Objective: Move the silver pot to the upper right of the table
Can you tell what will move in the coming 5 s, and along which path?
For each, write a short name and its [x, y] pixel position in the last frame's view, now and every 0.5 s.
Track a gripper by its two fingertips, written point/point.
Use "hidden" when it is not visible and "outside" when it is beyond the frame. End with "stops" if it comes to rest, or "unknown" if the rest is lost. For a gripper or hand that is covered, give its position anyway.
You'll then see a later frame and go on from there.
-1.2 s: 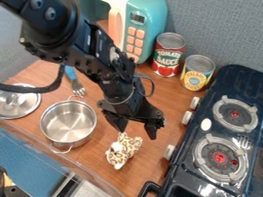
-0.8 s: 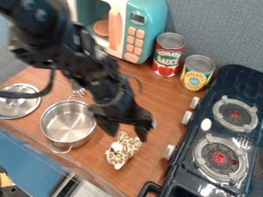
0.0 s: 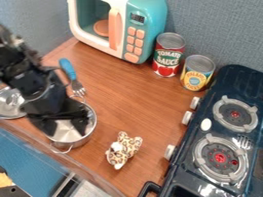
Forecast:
silver pot: [68, 124] [68, 124] [68, 124] [74, 125] [80, 125] [84, 117] [95, 93] [120, 94] [144, 96] [163, 97] [165, 99]
black robot gripper: [51, 136]/[83, 135] [38, 130]/[69, 127] [25, 124]/[55, 119] [40, 127]/[56, 124] [51, 129]/[58, 128] [56, 120]/[61, 119] [66, 97]/[72, 96] [93, 98]/[98, 97] [119, 99]/[125, 97] [140, 101]/[147, 99] [134, 109]/[153, 103]

